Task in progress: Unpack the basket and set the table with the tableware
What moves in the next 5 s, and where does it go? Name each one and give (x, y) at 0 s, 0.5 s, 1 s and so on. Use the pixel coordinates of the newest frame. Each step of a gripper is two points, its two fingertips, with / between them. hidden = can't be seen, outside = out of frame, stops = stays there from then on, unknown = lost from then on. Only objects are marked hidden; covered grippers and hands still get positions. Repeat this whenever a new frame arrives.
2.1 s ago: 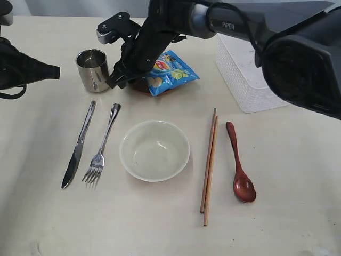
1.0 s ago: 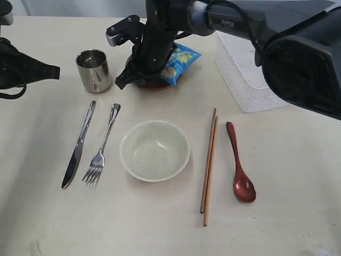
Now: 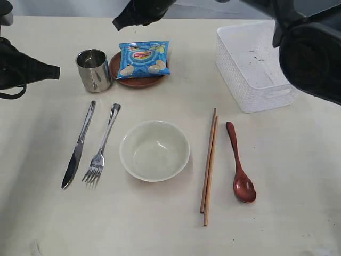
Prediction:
blue chip bag: (144, 60) (144, 61) (147, 63) (163, 65) (186, 67) (196, 67) stops
brown wooden plate: (138, 68) (138, 68) (140, 68) (153, 70) (174, 74) (182, 75) stops
robot's right gripper: (134, 21)/(134, 21) (129, 51)/(129, 51) (140, 67)/(140, 67) (152, 70)/(152, 70) (175, 75)/(175, 75) (177, 72)/(177, 72) (231, 24)/(231, 24) (226, 61)/(226, 61) (239, 32)/(239, 32) (242, 112)/(242, 112) (203, 131)/(221, 128)

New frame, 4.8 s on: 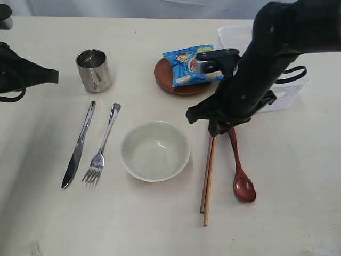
wooden chopstick: (208, 161) (204, 160) (191, 157) (178, 155) (176, 155) (176, 155) (176, 155) (176, 154) (181, 148) (191, 136) (181, 135)
robot's right gripper: (211, 132)/(218, 130) (201, 131)/(219, 131) (198, 129)/(214, 130) (199, 126)/(215, 127) (207, 137)/(223, 137) (199, 122)/(215, 122) (184, 96)/(199, 97) (178, 109)/(193, 111) (186, 113)/(188, 113) (186, 88)/(188, 88) (170, 79)/(172, 79)

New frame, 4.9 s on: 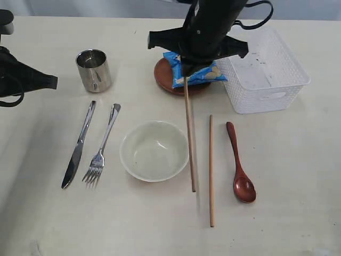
wooden chopstick: (189, 129) (150, 161) (148, 158) stops
wooden chopstick: (212, 171) (212, 171) (212, 171) (212, 171) (212, 171) (212, 171) (212, 171) (212, 171) (205, 148) (186, 142) (166, 147)
robot's right gripper: (183, 73)/(184, 73) (146, 102)/(148, 102) (146, 104)/(147, 104) (147, 103)/(149, 103) (146, 87)/(174, 86) (200, 107)/(228, 103) (198, 133)/(224, 133) (199, 140)/(220, 141) (207, 138)/(210, 138) (177, 88)/(180, 88) (167, 118)/(170, 118)

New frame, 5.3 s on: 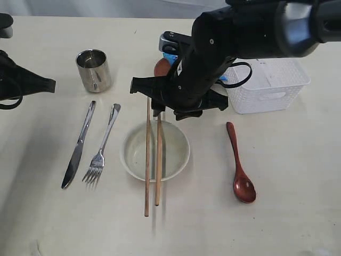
wooden chopstick: (148, 157) (148, 157) (148, 157) (148, 156) (153, 154) stops
dark red wooden spoon: (240, 166) (240, 166) (240, 166) (240, 166) (240, 166) (240, 166) (233, 163) (224, 158) (215, 153) (205, 156) (205, 156)
robot's right gripper: (155, 112)/(178, 116) (138, 122)/(164, 121) (138, 137)/(163, 135) (144, 136)/(159, 136) (151, 125)/(167, 124) (230, 126)/(246, 123) (225, 141)/(240, 139) (224, 139)/(231, 139) (210, 122)/(217, 123) (199, 132)/(206, 133) (194, 115)/(210, 117)

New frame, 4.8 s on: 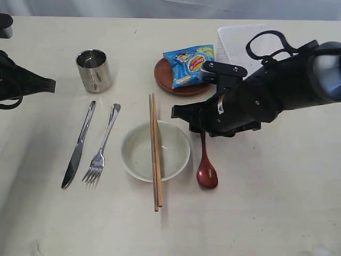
robot's right gripper: (191, 127)/(211, 129) (208, 83)/(225, 85) (228, 37)/(247, 40) (243, 15)/(263, 20) (271, 34)/(292, 39) (308, 68)/(332, 68) outside outside outside outside outside

